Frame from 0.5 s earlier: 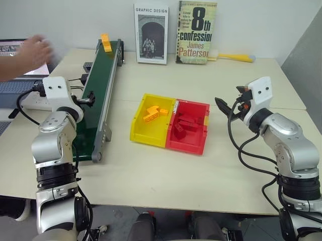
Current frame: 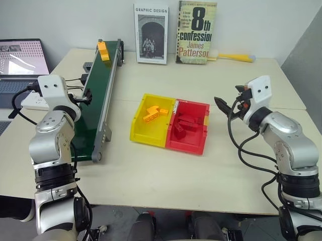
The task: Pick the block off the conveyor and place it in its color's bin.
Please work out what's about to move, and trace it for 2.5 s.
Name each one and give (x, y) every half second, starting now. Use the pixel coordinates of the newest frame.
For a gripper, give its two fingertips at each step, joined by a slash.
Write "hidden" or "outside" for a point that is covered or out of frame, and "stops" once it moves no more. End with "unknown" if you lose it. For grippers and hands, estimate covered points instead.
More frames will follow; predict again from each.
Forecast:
yellow-orange toy block: (104, 51) (101, 60) (97, 72) (92, 83) (91, 95) (105, 84)
left gripper: (58, 91)/(89, 90) (66, 86)/(95, 84) (72, 87)/(100, 86) (78, 88)/(102, 85) (85, 95)/(98, 92) (98, 84)/(110, 81)
right gripper: (214, 97)/(235, 86) (196, 88)/(210, 69) (185, 100)/(195, 77) (185, 99)/(195, 76) (185, 99)/(196, 76) (190, 101)/(202, 78)

